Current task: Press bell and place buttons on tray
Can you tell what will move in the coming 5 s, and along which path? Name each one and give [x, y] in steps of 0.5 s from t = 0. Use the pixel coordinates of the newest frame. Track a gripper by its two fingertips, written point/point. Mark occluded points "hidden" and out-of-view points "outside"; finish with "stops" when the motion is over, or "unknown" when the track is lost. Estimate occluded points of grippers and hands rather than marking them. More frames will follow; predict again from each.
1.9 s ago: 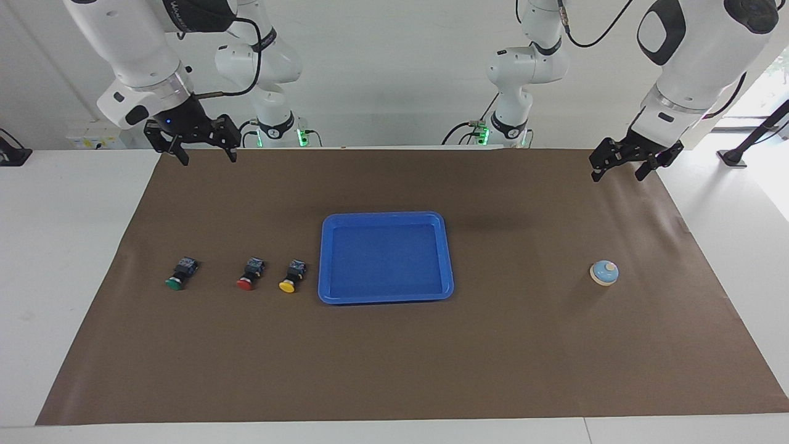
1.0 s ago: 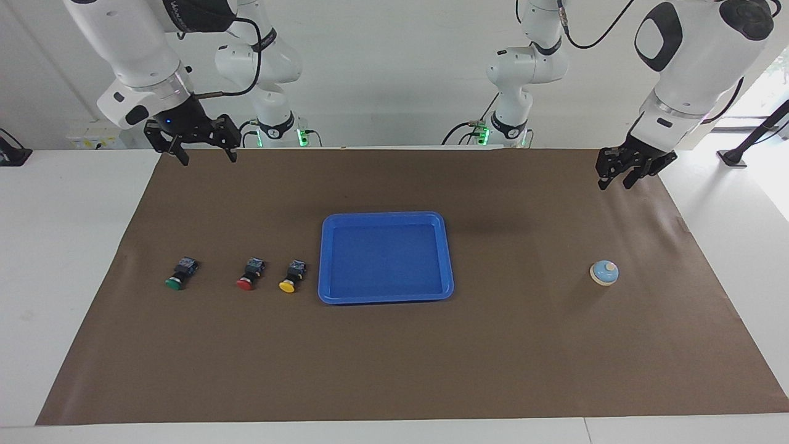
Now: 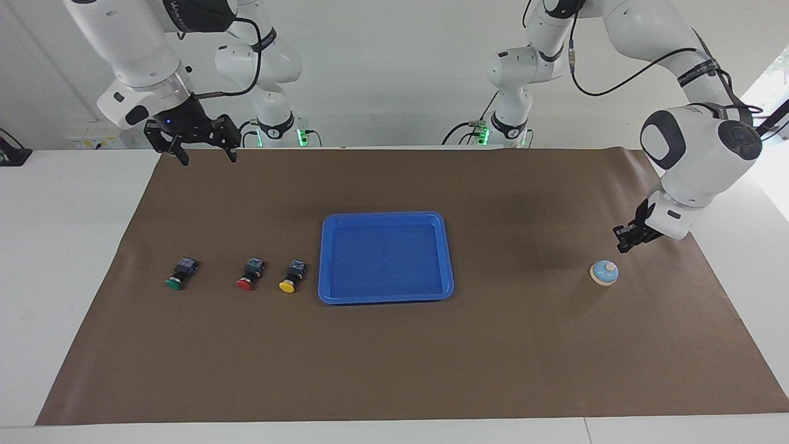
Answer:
robot's left gripper: [624, 248]/[625, 248] [617, 258]/[618, 258] [608, 261]/[608, 261] [607, 238]/[625, 236] [602, 195]/[639, 190] [598, 186]/[635, 181] [597, 177]/[635, 173] [596, 176]/[634, 172] [595, 176]/[633, 172] [597, 174]/[635, 170] [599, 171]/[637, 167]
robot's right gripper: [187, 162]/[232, 159] [187, 162]/[232, 159] [187, 162]/[232, 159] [187, 162]/[232, 159] [186, 162]/[230, 159] [188, 163]/[232, 160] [251, 196]/[290, 195] [266, 253]/[302, 252] [273, 274]/[307, 274] [278, 279]/[309, 280] [286, 277]/[301, 278]

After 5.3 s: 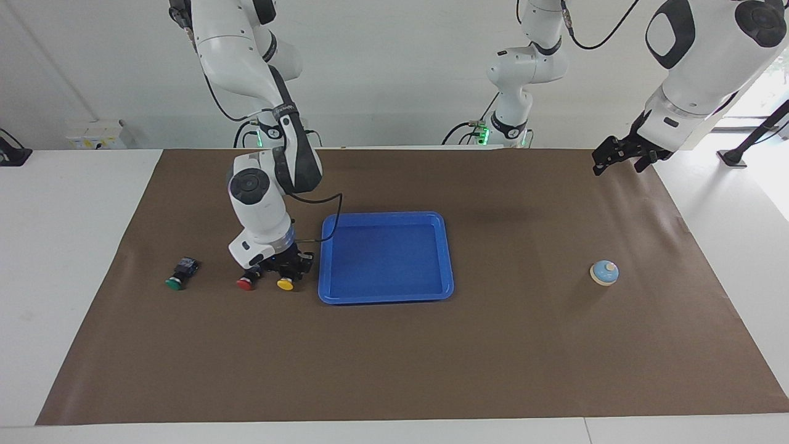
yellow push button: [287, 275] [340, 259] [350, 256] stops
red push button: [250, 274] [250, 274] [250, 274] [250, 274] [250, 274] [250, 274] [250, 274] [248, 274] [284, 261] [342, 247] [379, 248]
robot's right gripper: [288, 272]/[303, 272] [343, 257]/[358, 256] [345, 261]/[359, 260] [326, 253]/[359, 254] [248, 254]/[285, 259] [224, 270]/[257, 274] [236, 271]/[264, 274] [246, 271]/[260, 272] [276, 258]/[293, 258] [359, 240]/[374, 240] [384, 256]/[398, 256]

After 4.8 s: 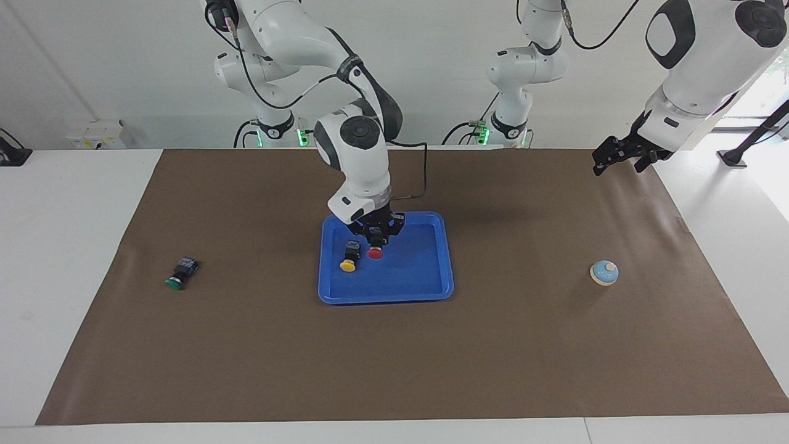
red push button: [376, 243] [384, 258] stops
robot's right gripper: [383, 250]/[398, 250] [381, 261]/[395, 261] [376, 259]/[397, 260] [347, 256]/[381, 261] [268, 256]/[306, 258] [188, 265]/[226, 264] [165, 265]/[200, 265] [165, 265]/[200, 265] [159, 267]/[193, 269] [172, 270]/[203, 274] [182, 268]/[196, 270]

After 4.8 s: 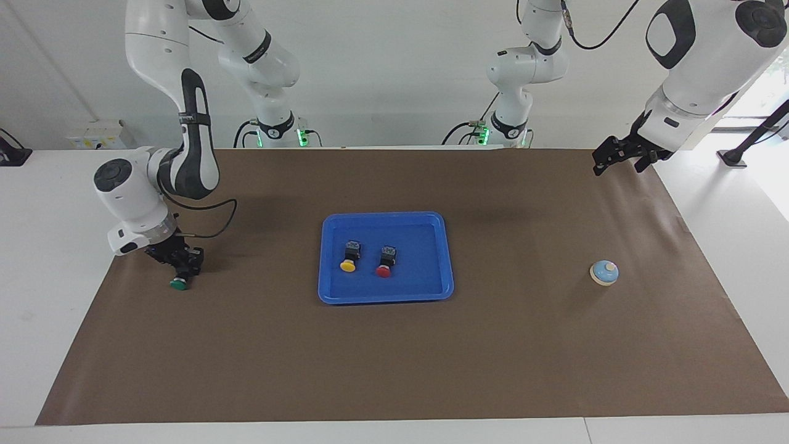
green push button: [182, 274] [188, 271] [278, 258] [363, 247] [409, 243] [411, 251] [414, 258] [415, 263] stops
robot's right gripper: [181, 270]/[195, 272] [183, 267]/[198, 268] [272, 263]/[288, 263] [358, 240]/[374, 240] [406, 243]/[421, 243] [408, 254]/[423, 254] [405, 259]/[419, 259] [408, 262]/[423, 262] [399, 255]/[430, 259] [344, 253]/[381, 261] [259, 250]/[301, 250]

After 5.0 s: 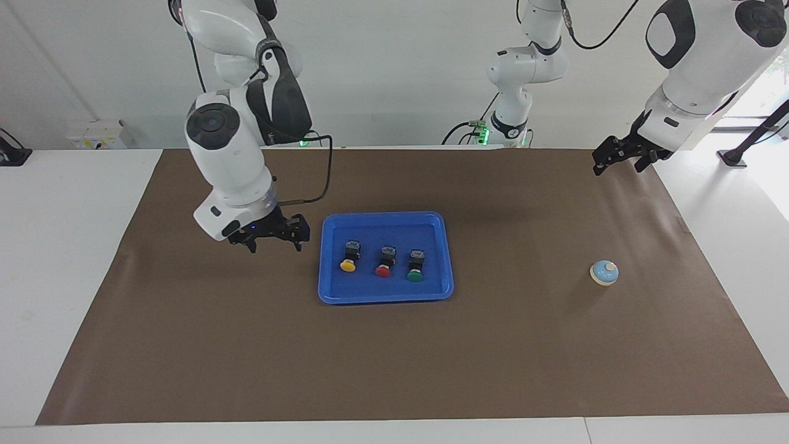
robot's left gripper: [600, 171]/[638, 167] [599, 171]/[638, 167] [600, 166]/[637, 161] [614, 180]/[638, 176] [629, 222]/[629, 222] [633, 254]/[634, 254] [620, 264]/[621, 263] [615, 268]/[615, 268] [602, 244]/[613, 243] [591, 198]/[627, 194] [598, 177]/[635, 173]
robot's right gripper: [254, 249]/[296, 248] [203, 210]/[248, 207] [190, 169]/[236, 168] [187, 165]/[233, 164] stops

